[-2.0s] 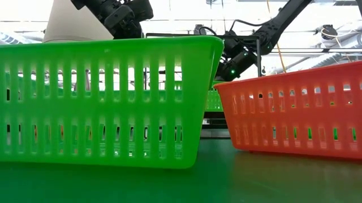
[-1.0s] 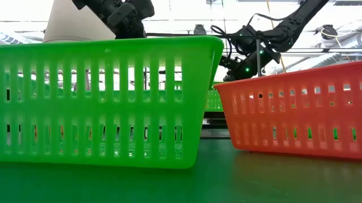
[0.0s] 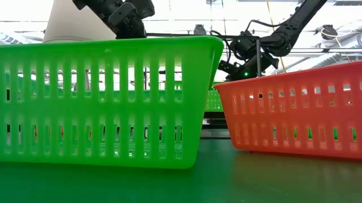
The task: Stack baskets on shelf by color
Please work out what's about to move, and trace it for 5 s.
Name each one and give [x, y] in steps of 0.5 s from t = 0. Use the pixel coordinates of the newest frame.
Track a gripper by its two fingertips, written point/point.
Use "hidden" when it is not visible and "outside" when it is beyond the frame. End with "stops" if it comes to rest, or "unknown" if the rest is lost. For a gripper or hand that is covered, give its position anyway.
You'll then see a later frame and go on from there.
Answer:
robot's left gripper: [158, 59]/[157, 59] [157, 60]/[157, 59] [157, 60]/[157, 59] [156, 60]/[156, 60] [160, 50]/[160, 49] [162, 47]/[162, 47] [162, 47]/[162, 46] [164, 45]/[164, 44] [162, 47]/[162, 46] [143, 85]/[143, 85] [156, 100]/[156, 100]
robot's right gripper: [217, 98]/[217, 98] [216, 98]/[216, 98] [223, 93]/[223, 93] [245, 89]/[245, 89] [254, 92]/[254, 92] [246, 82]/[246, 82] [247, 89]/[247, 89] [241, 91]/[241, 91] [240, 90]/[240, 90] [240, 85]/[240, 85] [240, 81]/[240, 81]

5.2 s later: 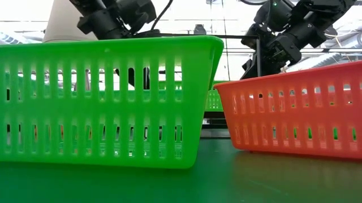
robot's left gripper: [158, 100]/[157, 99] [164, 94]/[164, 94] [156, 96]/[155, 96] [155, 98]/[155, 98] [161, 91]/[162, 91] [162, 93]/[162, 93] [162, 94]/[162, 94] [157, 87]/[158, 87] [146, 81]/[146, 81] [133, 90]/[134, 90] [122, 107]/[122, 111]
robot's right gripper: [241, 82]/[241, 82] [242, 83]/[242, 83] [243, 84]/[243, 84] [235, 84]/[235, 84] [223, 74]/[223, 74] [220, 95]/[220, 95] [217, 96]/[217, 96] [230, 93]/[230, 93] [263, 66]/[263, 66] [273, 60]/[273, 60] [278, 65]/[278, 65]

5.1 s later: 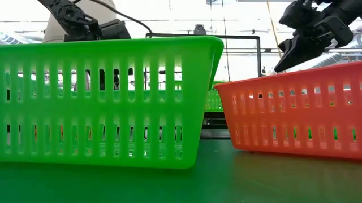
robot's left gripper: [120, 108]/[120, 113] [116, 115]/[116, 117] [124, 104]/[124, 104] [146, 59]/[145, 59] [167, 46]/[166, 47] stops
robot's right gripper: [278, 65]/[278, 65] [275, 62]/[275, 62] [251, 33]/[251, 33] [221, 20]/[222, 21] [181, 24]/[184, 24] [186, 37]/[187, 36] [188, 40]/[188, 39] [191, 46]/[192, 45] stops

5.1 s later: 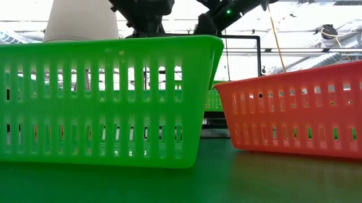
robot's left gripper: [169, 45]/[168, 46] [172, 58]/[172, 59] [176, 52]/[176, 54] [178, 48]/[177, 53] [168, 11]/[170, 22] [145, 0]/[149, 6] [139, 17]/[143, 23] [140, 21]/[144, 26] stops
robot's right gripper: [191, 43]/[193, 43] [190, 39]/[193, 38] [195, 46]/[196, 45] [197, 46]/[197, 46] [209, 35]/[209, 35] [210, 44]/[210, 44] [206, 66]/[206, 66] [206, 79]/[206, 80] [206, 84]/[206, 85] [207, 90]/[207, 90] [206, 94]/[206, 94]

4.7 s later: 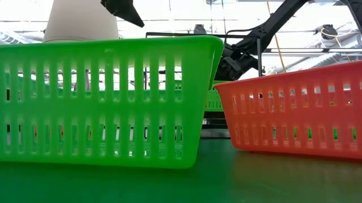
robot's left gripper: [141, 21]/[145, 26] [141, 21]/[145, 26] [141, 21]/[145, 26] [141, 22]/[145, 27] [144, 23]/[148, 27] [148, 28]/[152, 31] [148, 41]/[151, 46] [154, 68]/[156, 71] [160, 95]/[160, 96] [160, 102]/[161, 102] [164, 100]/[164, 100]
robot's right gripper: [207, 91]/[207, 91] [206, 94]/[206, 95] [207, 95]/[206, 96] [212, 76]/[212, 78] [230, 93]/[230, 93] [224, 99]/[224, 99] [220, 99]/[220, 99] [225, 86]/[225, 86] [234, 66]/[234, 66] stops

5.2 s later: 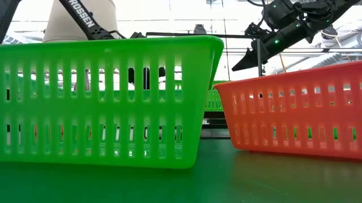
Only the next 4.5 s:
robot's left gripper: [164, 100]/[164, 100] [163, 93]/[163, 93] [153, 67]/[153, 68] [145, 71]/[145, 71] [152, 78]/[152, 78] [162, 98]/[162, 98] [165, 98]/[165, 99] [164, 96]/[164, 96] [164, 95]/[164, 95] [167, 91]/[167, 91]
robot's right gripper: [234, 67]/[234, 67] [230, 78]/[230, 78] [221, 95]/[221, 95] [215, 96]/[215, 96] [215, 91]/[215, 91] [220, 92]/[220, 92] stops

